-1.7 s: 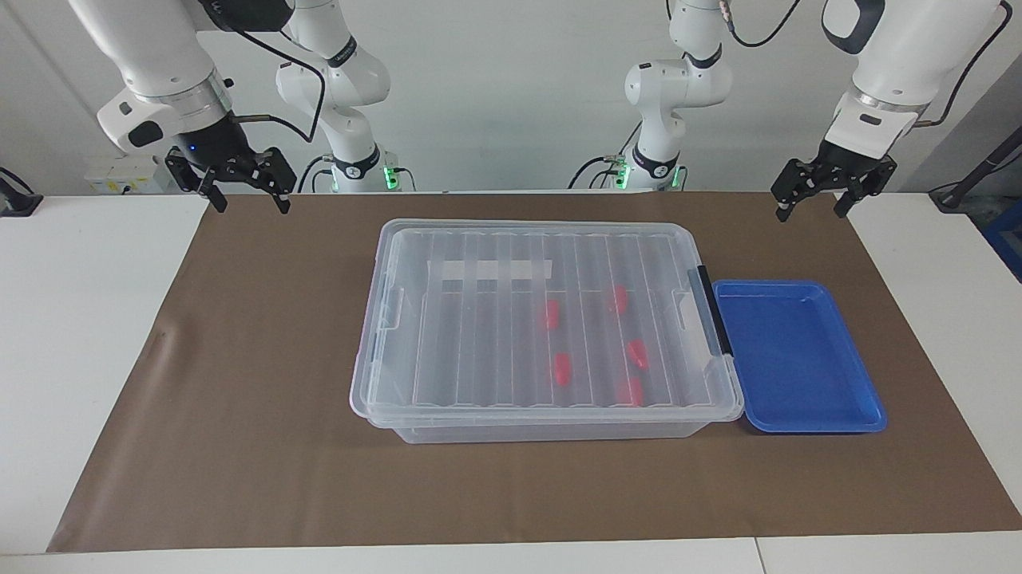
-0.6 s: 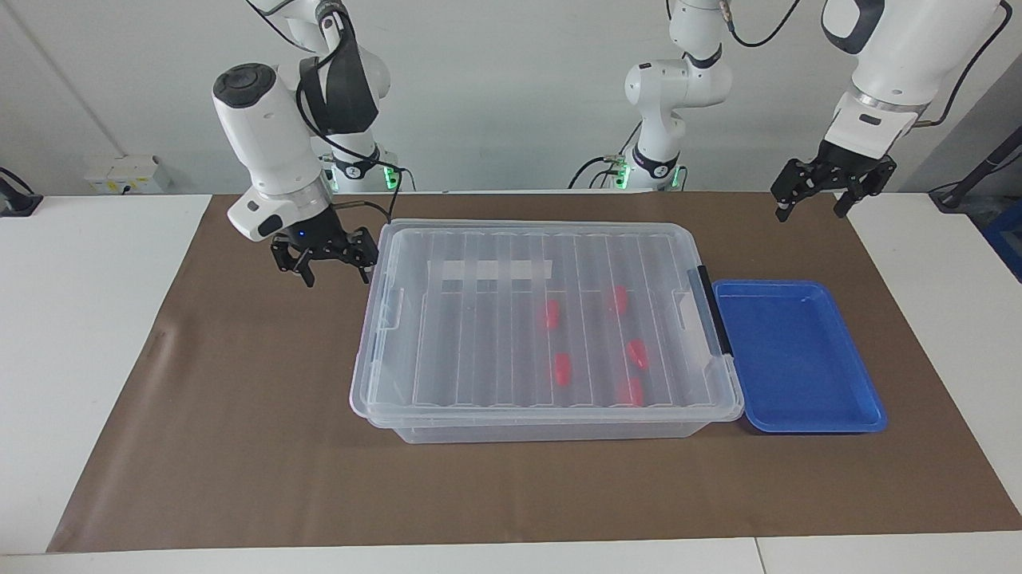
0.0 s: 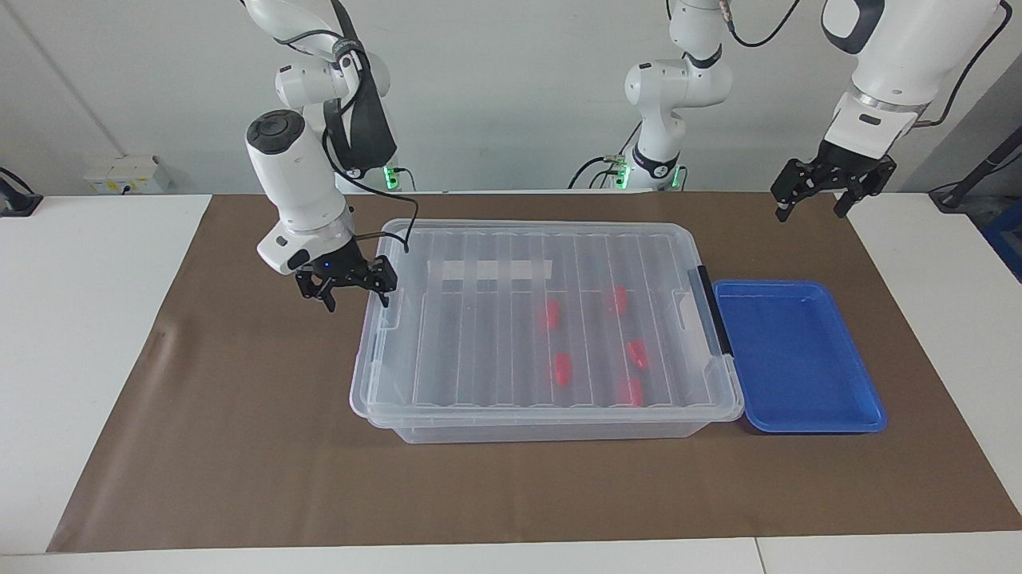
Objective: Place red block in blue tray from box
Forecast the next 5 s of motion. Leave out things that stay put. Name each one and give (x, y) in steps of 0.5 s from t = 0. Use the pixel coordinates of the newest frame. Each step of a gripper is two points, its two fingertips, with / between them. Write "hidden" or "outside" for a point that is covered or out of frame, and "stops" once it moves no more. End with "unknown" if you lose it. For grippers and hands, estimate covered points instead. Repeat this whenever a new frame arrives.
clear plastic box lid: (543, 312) (515, 314) (485, 316) (451, 315) (433, 312) (422, 312) (415, 312) stops
robot's left gripper: (785, 217)/(839, 212) (782, 217)/(836, 213) (765, 221)/(819, 216) (752, 222)/(805, 216) (690, 246)/(734, 234) (663, 290)/(708, 276) (638, 316)/(682, 303) (625, 339)/(667, 325) (618, 357)/(658, 345) (617, 364)/(657, 352) (619, 365)/(654, 354)
robot's right gripper: (334, 308)/(384, 304) (317, 311)/(367, 308) (273, 312)/(324, 312) (241, 306)/(291, 310) (224, 298)/(273, 303) (213, 294)/(263, 300) (206, 292)/(256, 299) (197, 289)/(249, 297) (194, 287)/(247, 295) (195, 250)/(250, 257) (204, 214)/(261, 221)

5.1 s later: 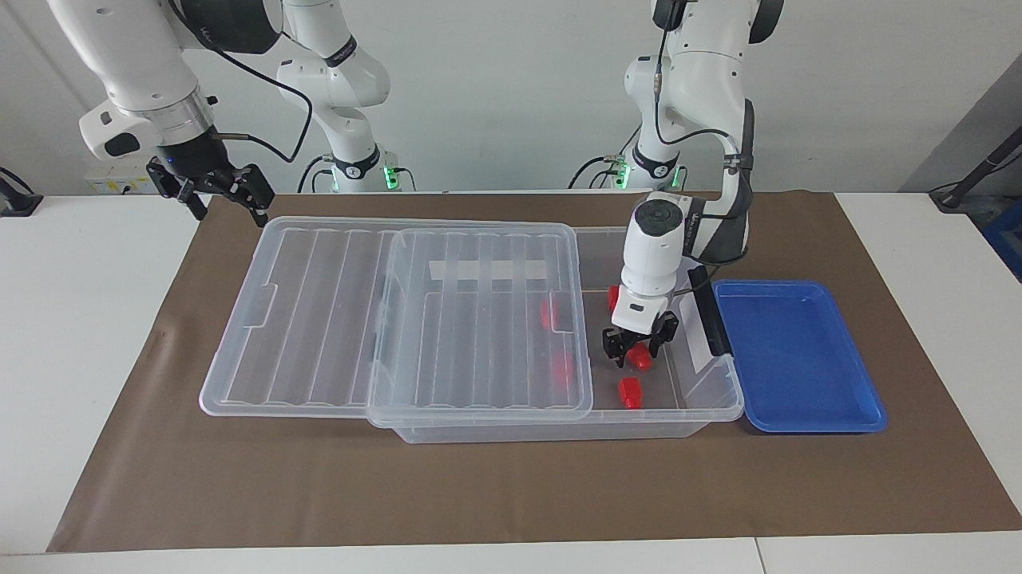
clear plastic box lid: (407, 312) (407, 312) (407, 312) (407, 312) (407, 312) (407, 312) (407, 312) (410, 312) (431, 312) (465, 312) (498, 312)
red block: (639, 354) (648, 347) (658, 335) (691, 295) (768, 287) (802, 301) (820, 317) (804, 334) (793, 344) stops
robot's left gripper: (621, 365)/(652, 356) (633, 364)/(648, 359) (648, 343)/(663, 336) (680, 299)/(694, 290) (755, 290)/(772, 284) (821, 289)/(840, 288) (810, 318)/(828, 317) (794, 339)/(810, 338) (785, 347)/(801, 346) (780, 349)/(795, 347) (769, 347)/(808, 344)
robot's right gripper: (204, 216)/(261, 223) (204, 218)/(261, 225) (215, 219)/(272, 225) (213, 218)/(271, 225) (215, 218)/(273, 224) (172, 255)/(202, 256) (199, 313)/(199, 313) (225, 324)/(226, 324) (255, 331)/(255, 331) (291, 331)/(292, 331) (323, 331)/(323, 331)

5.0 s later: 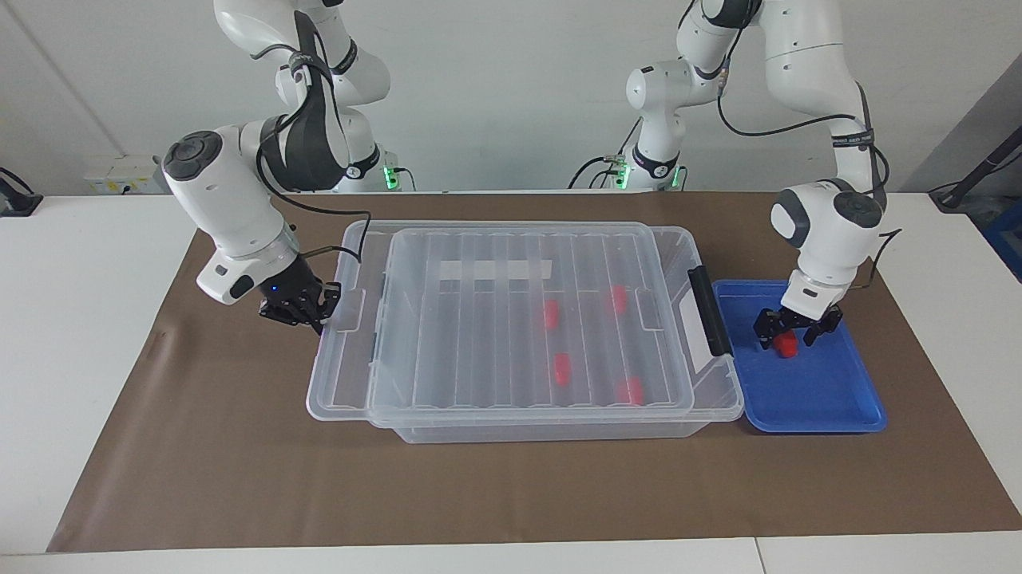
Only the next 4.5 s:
clear plastic box lid: (498, 312) (524, 312) (536, 312) stops
robot's left gripper: (769, 347)/(808, 344) (782, 333)/(828, 329) (805, 240)/(857, 237) (779, 213)/(832, 211) (766, 214)/(819, 210) (767, 214)/(819, 209) (777, 209)/(830, 204) stops
robot's right gripper: (323, 331)/(323, 331) (351, 329)/(351, 329) (358, 328)/(358, 328) (358, 328)/(358, 328) (364, 327)/(364, 327) (330, 326)/(331, 326) (262, 247)/(271, 247) (204, 207)/(255, 212) (202, 201)/(260, 205) (202, 214)/(260, 218)

